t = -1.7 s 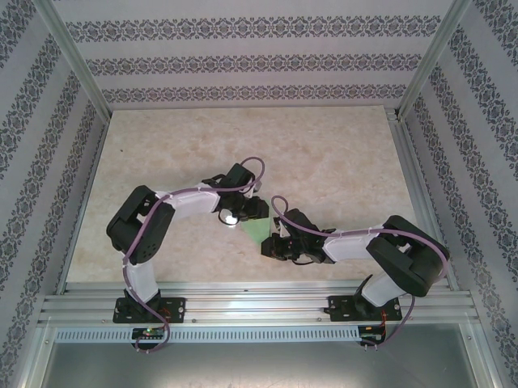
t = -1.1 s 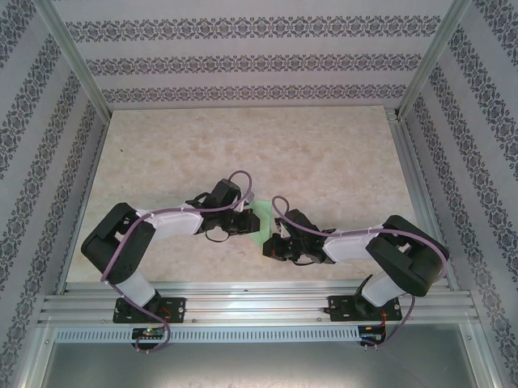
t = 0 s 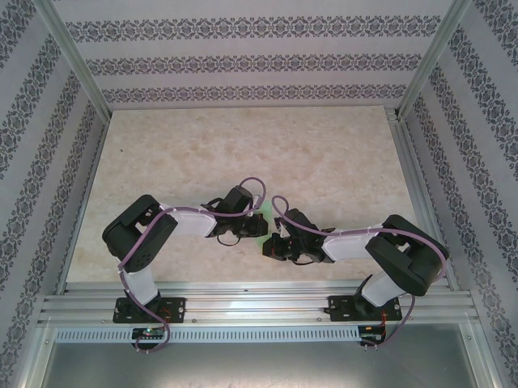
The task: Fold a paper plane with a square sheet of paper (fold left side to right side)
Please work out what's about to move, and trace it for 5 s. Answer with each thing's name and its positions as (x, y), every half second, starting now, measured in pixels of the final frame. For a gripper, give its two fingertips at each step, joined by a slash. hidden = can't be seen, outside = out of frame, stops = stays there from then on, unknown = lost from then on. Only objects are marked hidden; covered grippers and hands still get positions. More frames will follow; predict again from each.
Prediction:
robot's left gripper: (266, 231)/(267, 231) (265, 230)/(265, 230) (252, 210)/(253, 210) (236, 191)/(237, 191) (249, 209)/(250, 208) (260, 211)/(261, 211) (259, 212)/(260, 212) stops
robot's right gripper: (262, 255)/(263, 255) (262, 254)/(263, 255) (262, 254)/(263, 255) (262, 254)/(263, 255) (262, 255)/(263, 255) (262, 254)/(263, 254) (262, 230)/(263, 230) (254, 226)/(255, 227) (254, 232)/(255, 232) (258, 242)/(259, 242) (262, 252)/(263, 252)

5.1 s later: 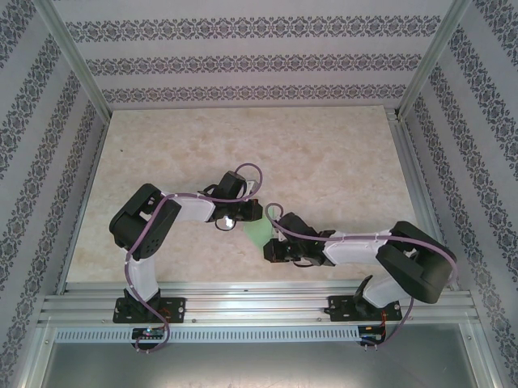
green paper sheet: (258, 223) (258, 223) (258, 223) (260, 222) (262, 222) (263, 222) (263, 221) (265, 213) (270, 199) (274, 185) (278, 185)
robot's left gripper: (261, 215)/(261, 215) (256, 201)/(264, 201) (231, 208)/(243, 206) (237, 215)/(248, 210) (253, 213)/(263, 209) (263, 213)/(270, 211) (261, 216)/(263, 215) (266, 201)/(266, 201) (272, 175)/(272, 175) (275, 174)/(275, 174) (266, 170)/(272, 170)
robot's right gripper: (264, 255)/(266, 255) (280, 241)/(286, 242) (266, 220)/(274, 222) (268, 223)/(268, 223) (274, 225)/(274, 225) (273, 225)/(273, 225) (273, 223)/(274, 224) (283, 208)/(294, 211) (283, 214)/(291, 218) (270, 209)/(272, 212) (276, 211)/(276, 211)

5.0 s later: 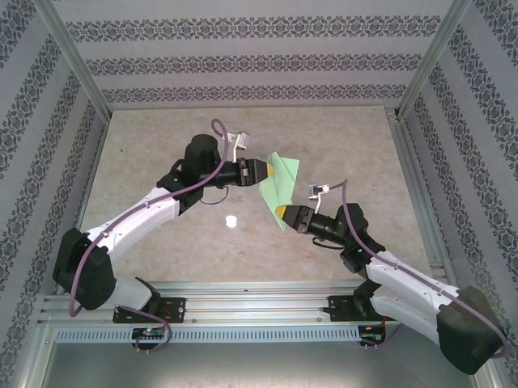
green paper sheet: (278, 185) (282, 184) (265, 211) (266, 211) (266, 212) (267, 212) (266, 213) (265, 213) (264, 214) (264, 216) (263, 219)
robot's left gripper: (267, 170)/(272, 170) (185, 168)/(206, 165) (152, 196)/(179, 188) (184, 207)/(204, 201) (231, 218)/(245, 210) (249, 207)/(260, 201) (255, 200)/(257, 199) (259, 195)/(259, 195) (261, 197)/(261, 197) (259, 197)/(259, 197) (239, 194)/(250, 198)
robot's right gripper: (275, 211)/(276, 211) (282, 213)/(282, 213) (276, 224)/(279, 222) (254, 225)/(278, 215) (302, 196)/(331, 198) (305, 202)/(327, 207) (302, 204)/(318, 210) (283, 205)/(294, 209) (272, 200)/(279, 203) (273, 201)/(273, 201) (275, 208)/(275, 208)

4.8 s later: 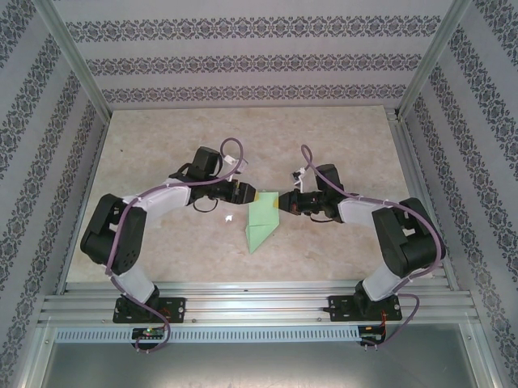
robot's left gripper: (250, 196)/(258, 197) (243, 224)/(257, 232) (254, 237)/(270, 249) (254, 237)/(268, 249) (256, 238)/(268, 248) (259, 233)/(271, 243) (262, 237)/(267, 241) (263, 240)/(263, 240) (263, 232)/(263, 232) (263, 229)/(263, 229) (263, 228)/(263, 228)
robot's right gripper: (273, 205)/(273, 205) (276, 211)/(276, 211) (276, 211)/(277, 211) (276, 212)/(276, 212) (276, 213)/(277, 213) (276, 216)/(276, 216) (276, 216)/(276, 216) (276, 212)/(281, 215) (286, 213)/(287, 215) (274, 217)/(275, 217) (269, 217)/(270, 217)

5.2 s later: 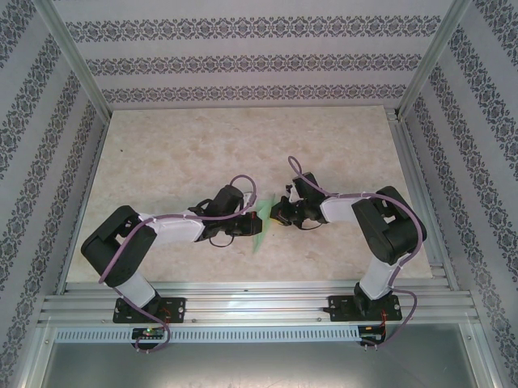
robot's left gripper: (262, 228)/(262, 228) (260, 229)/(260, 229) (259, 229)/(259, 229) (259, 230)/(259, 230) (260, 230)/(260, 230) (260, 230)/(260, 230) (260, 229)/(262, 229) (251, 224)/(259, 224) (253, 241)/(262, 241) (257, 242)/(260, 242) (258, 245)/(258, 245)

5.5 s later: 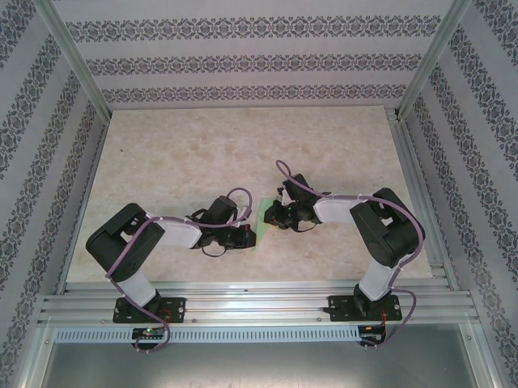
robot's right gripper: (265, 222)/(267, 223) (262, 224)/(266, 225) (258, 232)/(261, 233) (256, 232)/(259, 233) (257, 232)/(259, 233) (257, 232)/(259, 233) (258, 232)/(259, 233) (261, 229)/(263, 230) (267, 217)/(269, 218) (257, 236)/(259, 236) (261, 228)/(262, 228)

